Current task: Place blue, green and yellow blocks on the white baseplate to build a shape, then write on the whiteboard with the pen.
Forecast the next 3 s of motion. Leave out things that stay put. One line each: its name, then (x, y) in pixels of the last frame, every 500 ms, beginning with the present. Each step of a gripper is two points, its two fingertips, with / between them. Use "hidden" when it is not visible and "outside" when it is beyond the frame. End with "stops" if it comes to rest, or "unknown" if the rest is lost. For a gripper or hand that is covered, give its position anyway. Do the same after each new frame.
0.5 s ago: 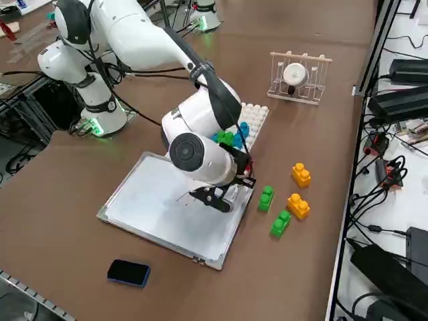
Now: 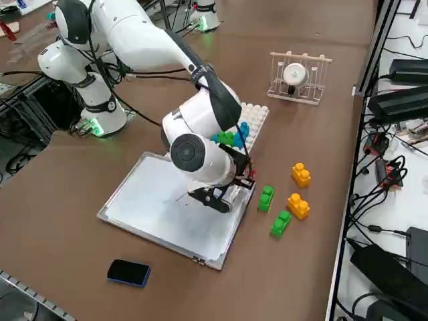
gripper: (235, 179)/(245, 184) (228, 174)/(253, 183) (227, 164)/(254, 168) (227, 141)/(257, 132) (229, 109)/(253, 90) (228, 80)/(245, 61) (211, 50)/(225, 34)

